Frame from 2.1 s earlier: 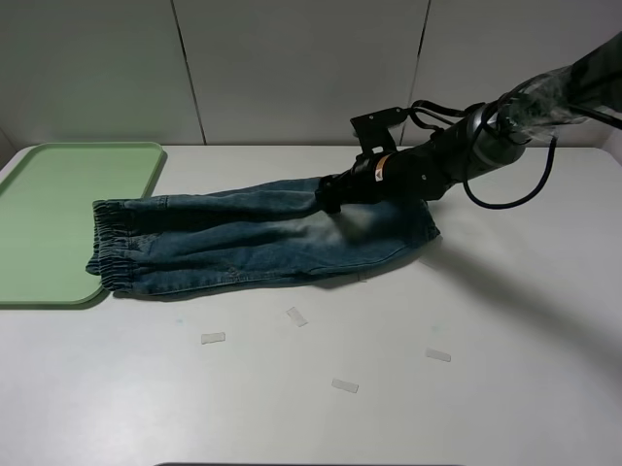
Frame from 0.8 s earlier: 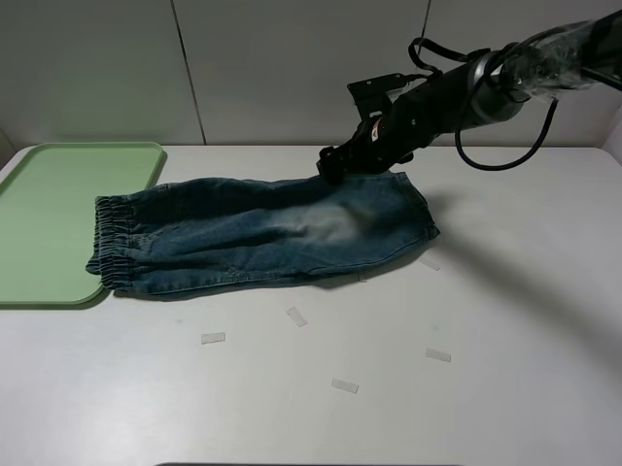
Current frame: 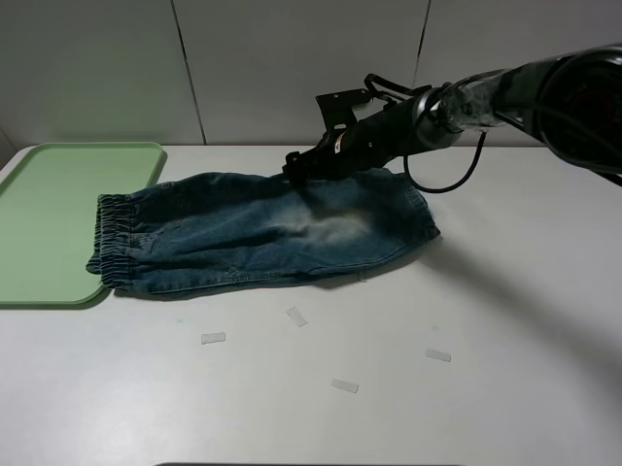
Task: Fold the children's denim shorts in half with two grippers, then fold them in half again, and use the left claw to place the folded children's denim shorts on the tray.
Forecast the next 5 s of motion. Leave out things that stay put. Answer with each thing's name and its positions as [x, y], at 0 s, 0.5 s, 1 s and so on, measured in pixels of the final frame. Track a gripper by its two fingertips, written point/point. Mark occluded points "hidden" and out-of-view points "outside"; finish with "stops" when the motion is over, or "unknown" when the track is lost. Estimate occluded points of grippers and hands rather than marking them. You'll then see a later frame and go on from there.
blue denim shorts: [262, 229] [262, 229] [262, 229] [262, 229] [262, 229] [263, 229] [267, 229] [279, 228] [303, 225] [328, 223] [377, 218]
right black gripper: [294, 185]/[290, 178] [306, 187]/[303, 180] [348, 202]/[381, 188] [377, 211]/[430, 195] [389, 214]/[439, 201] [389, 218]/[431, 206] [397, 218]/[410, 214] [407, 214]/[414, 211] [428, 201]/[435, 198] [448, 187]/[455, 184] [492, 171]/[500, 168]

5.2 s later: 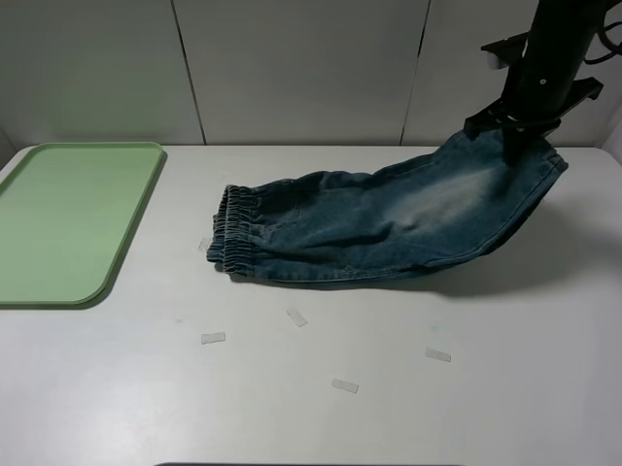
blue denim shorts: [396, 216] [445, 211] [463, 212] [469, 213] [448, 215] [428, 222] [408, 228] [405, 227] [401, 226] [398, 227] [397, 228]
right black gripper: [509, 165]/[517, 162] [561, 157]/[569, 154] [568, 154]/[576, 151] [557, 152]/[564, 149] [501, 153]/[508, 150] [456, 161]/[462, 159] [410, 170]/[416, 168] [393, 169]/[411, 164] [376, 168]/[406, 160] [353, 169]/[410, 162] [354, 182]/[427, 170]

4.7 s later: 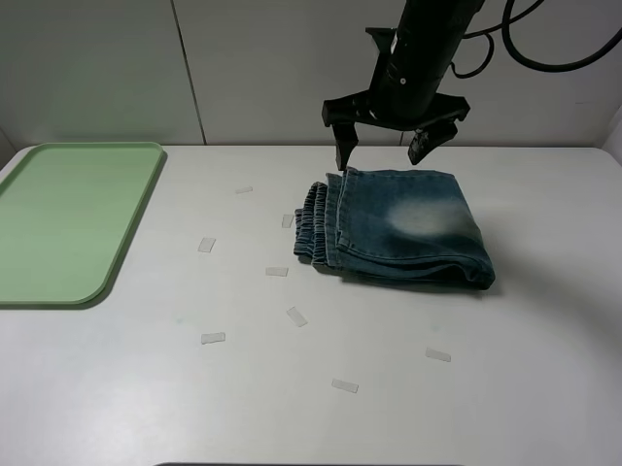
right black gripper: [341, 170]/[413, 164] [364, 177]/[437, 160] [411, 201]/[490, 174] [480, 253]/[566, 218] [568, 303]/[620, 267] outside outside outside outside outside outside

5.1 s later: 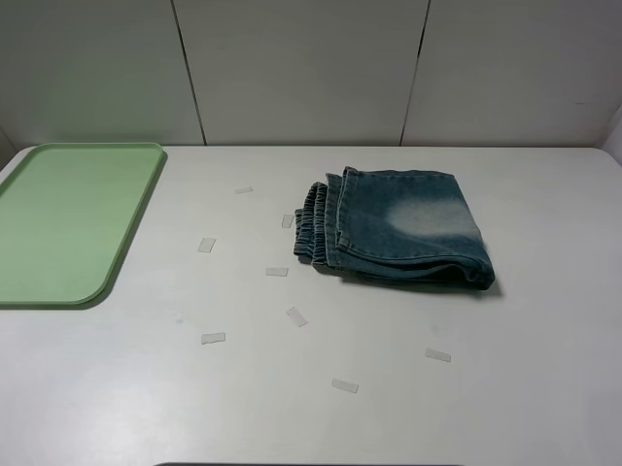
left black gripper: outside outside outside [0, 184]/[73, 193] [98, 183]/[175, 191] [187, 190]/[266, 196] [240, 208]/[313, 210] [276, 222]/[344, 218] [289, 235]/[355, 228] [289, 249]/[355, 244] [294, 246]/[358, 240]

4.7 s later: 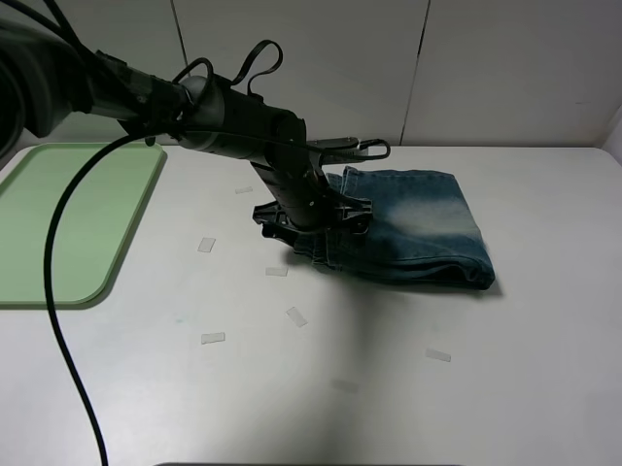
blue denim shorts: [397, 228] [397, 228] [397, 228] [397, 228] [397, 228] [395, 229] [385, 233] [363, 233] [329, 232] [294, 225] [256, 217]
left black gripper: [294, 246]/[359, 240] [294, 246]/[358, 240] [306, 248]/[344, 243] [313, 248]/[340, 244] [319, 248]/[335, 244] [320, 247]/[331, 244] [309, 242]/[321, 239] [289, 226]/[301, 224] [257, 213]/[269, 210] [223, 201]/[235, 198] [186, 193]/[197, 190]

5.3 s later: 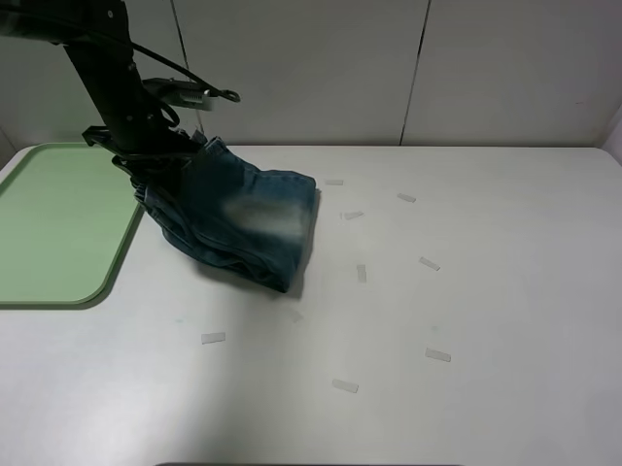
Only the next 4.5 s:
blue denim shorts: [230, 213] [194, 208] [160, 204] [128, 199] [94, 192] [70, 191] [54, 194] [51, 202] stops
left black gripper: [158, 189]/[170, 186] [119, 186]/[130, 183] [81, 183]/[92, 180] [45, 180]/[56, 177] [11, 177]/[20, 174] outside outside [0, 196]/[9, 189] [0, 192]/[7, 185] outside

